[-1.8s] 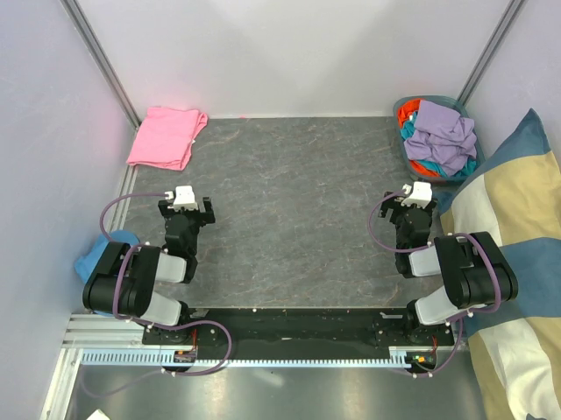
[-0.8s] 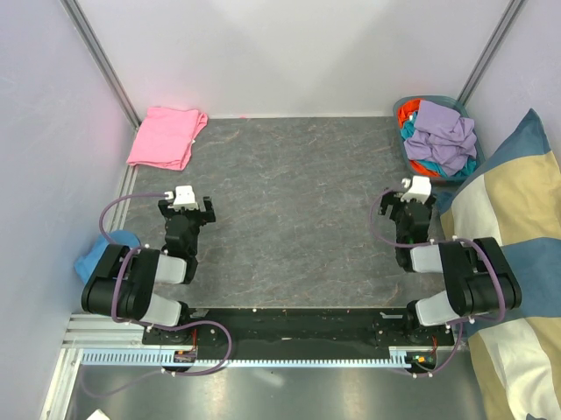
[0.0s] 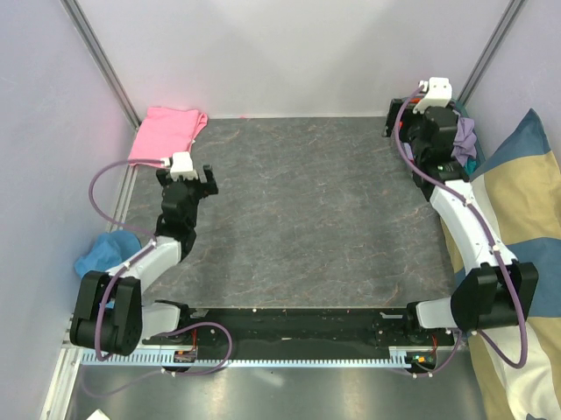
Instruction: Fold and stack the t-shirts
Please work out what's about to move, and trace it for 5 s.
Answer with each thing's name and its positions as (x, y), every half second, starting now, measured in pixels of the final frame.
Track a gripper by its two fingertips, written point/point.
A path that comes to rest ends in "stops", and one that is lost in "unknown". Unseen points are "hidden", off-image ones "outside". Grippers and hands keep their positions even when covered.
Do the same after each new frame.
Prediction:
purple t-shirt: (442, 137) (442, 137) (442, 137) (442, 137) (442, 137) (442, 138) (425, 120) (349, 150) (296, 187) (291, 199) (294, 202)
robot's left gripper: (181, 172)/(211, 169) (218, 152)/(243, 149) (211, 181)/(234, 172) (207, 195)/(232, 186) (208, 203)/(233, 195) (207, 204)/(233, 196) (208, 203)/(232, 197) (207, 204)/(232, 197) (208, 203)/(232, 197) (239, 219)/(263, 219) (234, 240)/(257, 238)
robot's right gripper: (390, 116)/(423, 117) (398, 112)/(429, 115) (417, 106)/(447, 112) (420, 122)/(447, 130) (429, 133)/(449, 140) (435, 140)/(435, 140) (429, 79)/(429, 79) (300, 92)/(300, 92) (327, 87)/(327, 87) (322, 133)/(322, 133) (325, 131)/(325, 131)

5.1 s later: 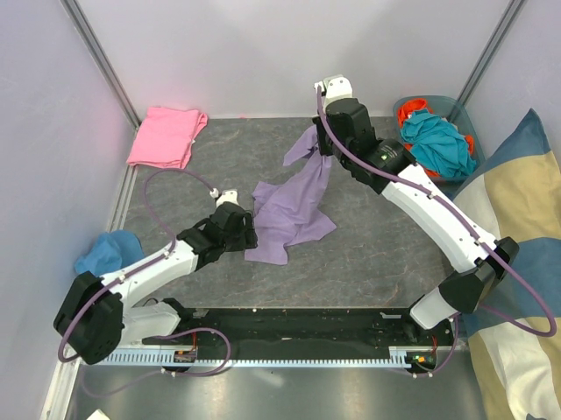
purple t-shirt: (294, 202) (294, 203) (289, 194) (284, 174) (299, 167) (295, 165) (298, 169) (317, 205) (309, 197) (307, 154) (298, 137)
robot's left gripper: (235, 239)/(256, 237) (253, 238)/(253, 238) (238, 181)/(238, 181) (194, 151)/(194, 151) (183, 156)/(183, 156) (172, 128)/(172, 128) (113, 133)/(113, 133) (110, 141)/(110, 141) (128, 133)/(128, 133) (202, 81)/(202, 81) (161, 48)/(161, 48)
robot's right gripper: (324, 132)/(324, 132) (328, 136)/(328, 136) (343, 131)/(343, 131) (378, 114)/(378, 114) (429, 118)/(429, 118) (414, 106)/(414, 106) (479, 98)/(479, 98) (474, 108)/(474, 108) (454, 106)/(454, 106) (387, 86)/(387, 86) (410, 47)/(410, 47)

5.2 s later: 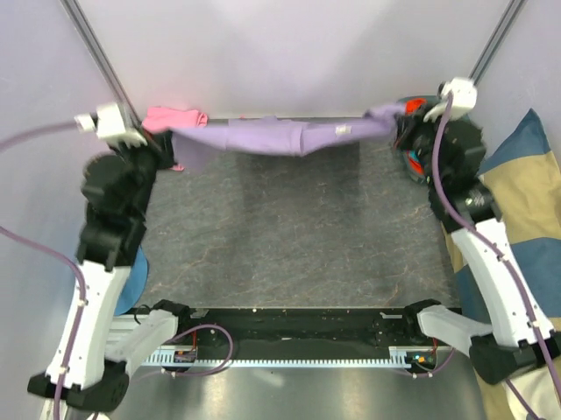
purple t-shirt: (291, 137) (300, 168) (309, 194) (309, 205) stops
robot's left gripper: (172, 126)/(172, 126) (200, 229)/(200, 229) (202, 237)/(202, 237) (206, 244)/(206, 244) (207, 248)/(209, 247) (182, 238)/(201, 223) (202, 188)/(225, 174) (194, 167)/(217, 154) (191, 167)/(214, 154) stops
robot's right gripper: (399, 114)/(399, 114) (377, 219)/(377, 219) (375, 244)/(375, 244) (368, 257)/(393, 265) (362, 221)/(389, 230) (336, 210)/(363, 215) (240, 267)/(268, 254) (220, 281)/(245, 263) (220, 271)/(240, 249) (215, 287)/(229, 262) (205, 287)/(216, 260)

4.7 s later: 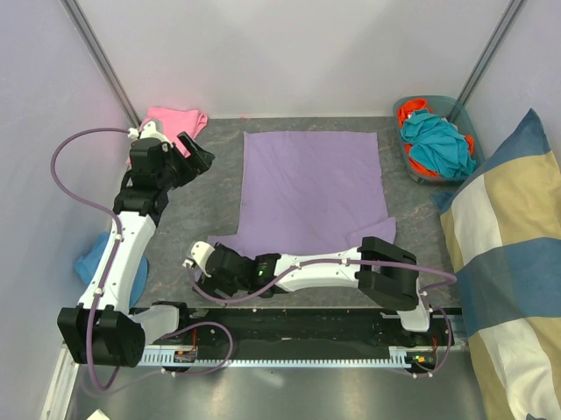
purple t-shirt: (308, 207) (308, 207) (308, 207) (308, 207) (309, 208) (315, 209) (320, 210) (323, 209) stops
robot's left gripper: (190, 169)/(212, 155) (189, 169)/(210, 155) (190, 169)/(211, 156) (188, 170)/(209, 156) (200, 174)/(219, 161) (233, 164)/(252, 154) (233, 162)/(251, 152) (239, 167)/(247, 163) (241, 162)/(251, 157) (244, 158)/(251, 154) (245, 162)/(245, 162)
robot's right gripper: (212, 292)/(225, 266) (203, 284)/(213, 256) (209, 277)/(218, 249) (213, 273)/(218, 253) (226, 270)/(226, 270) (258, 281)/(258, 281) (281, 285)/(281, 285) (292, 282)/(292, 282) (297, 281)/(297, 281) (301, 280)/(301, 280) (310, 268)/(310, 268)

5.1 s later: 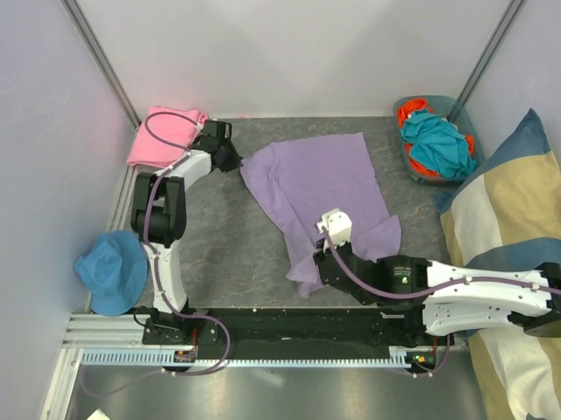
purple t-shirt: (326, 207) (302, 192) (281, 204) (281, 210) (282, 214) (287, 189) (292, 164) (294, 162) (293, 175) (292, 183) (292, 184)
robot's left gripper: (241, 163)/(241, 163) (180, 102)/(180, 102) (164, 142)/(164, 142) (168, 165)/(168, 165) (196, 141)/(196, 141) (198, 80)/(198, 80) (184, 66)/(184, 66) (211, 200)/(211, 200) (205, 220)/(205, 220) (194, 228)/(194, 228) (194, 233)/(194, 233)
robot's right gripper: (314, 256)/(314, 256) (371, 178)/(371, 178) (416, 153)/(416, 153) (405, 154)/(405, 154) (360, 120)/(360, 120) (406, 56)/(406, 56) (415, 41)/(415, 41) (361, 197)/(361, 197) (368, 214)/(368, 214) (380, 223)/(380, 223) (385, 225)/(385, 225)

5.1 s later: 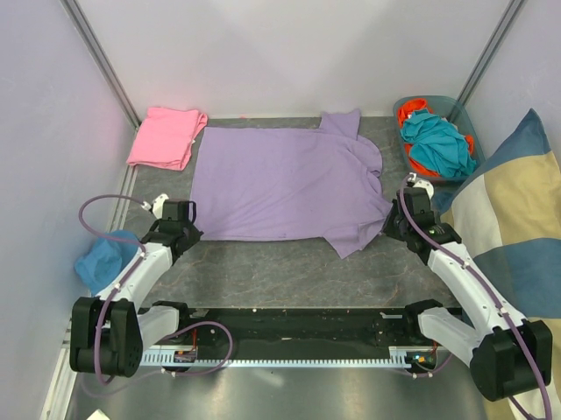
robot's left gripper: (194, 235)/(194, 235) (187, 244)/(195, 237) (177, 239)/(197, 219) (178, 236)/(199, 216) (180, 235)/(201, 216) stops
robot's right gripper: (386, 226)/(386, 226) (386, 231)/(399, 236) (397, 206)/(419, 217) (373, 212)/(394, 217) (329, 257)/(346, 252) (334, 259)/(351, 256) (336, 259)/(351, 257) (338, 260)/(353, 258) (339, 259)/(348, 258) (342, 257)/(342, 257) (335, 269)/(335, 269)

